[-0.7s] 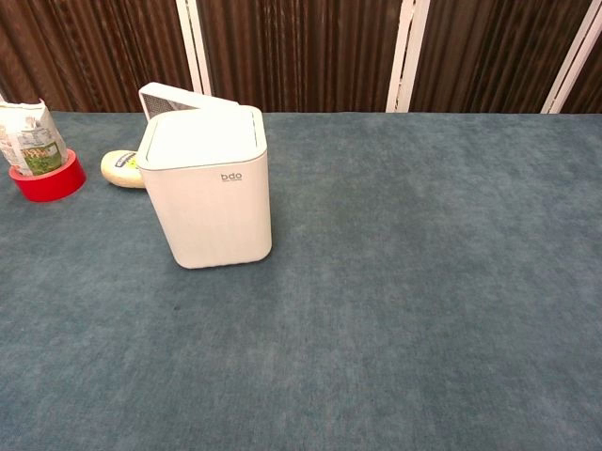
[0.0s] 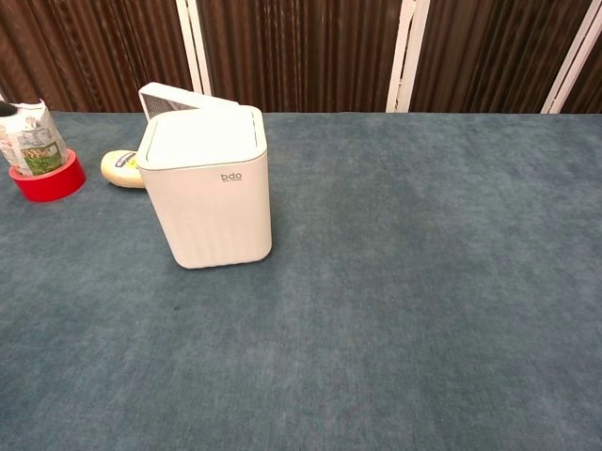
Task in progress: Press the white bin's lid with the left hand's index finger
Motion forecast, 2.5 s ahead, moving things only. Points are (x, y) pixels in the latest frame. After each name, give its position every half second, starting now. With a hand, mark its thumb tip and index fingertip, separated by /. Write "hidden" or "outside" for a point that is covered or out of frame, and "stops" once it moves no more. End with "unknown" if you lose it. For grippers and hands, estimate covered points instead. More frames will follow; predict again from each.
white bin lid: (203, 136) (203, 136) (203, 136) (203, 136) (201, 116) (198, 89)
left robot hand: (0, 207)/(16, 110) (111, 212)/(156, 133) (159, 204)/(195, 135) (170, 217)/(206, 146) (133, 214)/(178, 135) (83, 200)/(139, 116)

